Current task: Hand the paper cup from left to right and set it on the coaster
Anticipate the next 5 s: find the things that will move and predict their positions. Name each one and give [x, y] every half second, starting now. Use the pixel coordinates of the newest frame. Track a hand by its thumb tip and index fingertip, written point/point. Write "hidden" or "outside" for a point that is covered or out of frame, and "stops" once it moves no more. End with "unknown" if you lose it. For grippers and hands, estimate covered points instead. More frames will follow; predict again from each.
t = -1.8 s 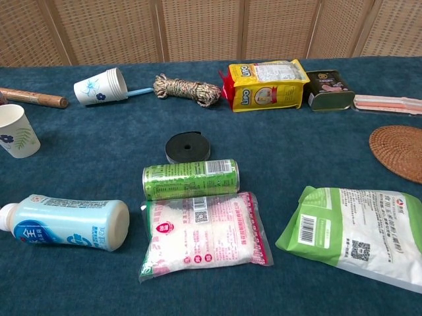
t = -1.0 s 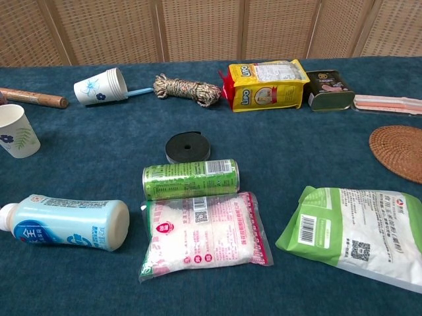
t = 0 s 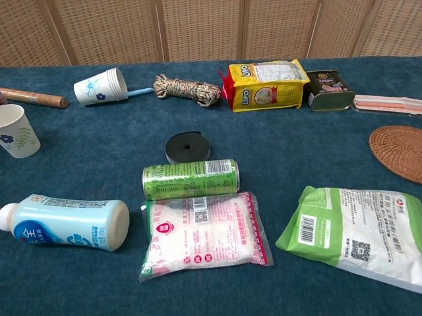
white paper cup with flower and leaf print: [13, 130] [14, 130] [15, 130] [17, 130] [15, 124] [43, 92] [119, 68] [198, 76] [249, 99] [276, 124] [275, 121]
left robot hand: outside [6, 145]/[14, 99] [16, 144]/[27, 105] [19, 138]/[30, 108] [15, 127]/[26, 103] [43, 95]/[52, 68] [120, 70]/[131, 43] [198, 78]/[212, 52] [251, 103]/[266, 77] [277, 132]/[294, 107] [273, 128]/[302, 88]

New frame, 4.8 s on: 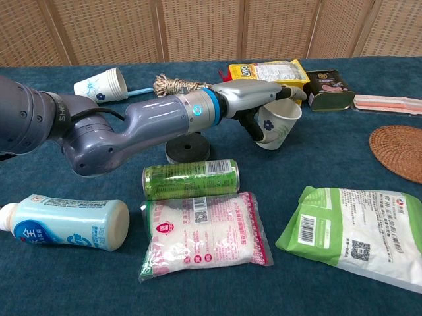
white paper cup with flower and leaf print: [278, 123] [272, 118] [272, 120] [271, 120] [271, 120] [271, 120] [271, 120] [272, 123] [286, 118] [328, 102] [402, 103]
left robot hand: [278, 135]/[306, 98] [266, 118]/[297, 73] [250, 70]/[276, 23] [154, 29]/[175, 0] outside outside outside outside outside outside outside
right robot hand: outside outside outside outside [364, 140]/[323, 61] [288, 134]/[254, 76] [284, 145]/[250, 96] [276, 137]/[245, 93] [285, 128]/[262, 93] [327, 111]/[304, 79] [401, 112]/[377, 78]

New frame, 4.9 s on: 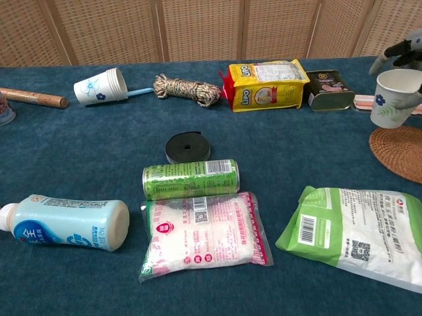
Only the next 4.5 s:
white paper cup with flower and leaf print: [398, 97] [421, 125] [421, 129] stops
right robot hand: [396, 106]/[371, 73] [421, 134]/[405, 99] [421, 138]/[404, 102] [421, 140]/[401, 97] [421, 141]/[404, 98] [421, 142]/[404, 99] outside outside outside outside

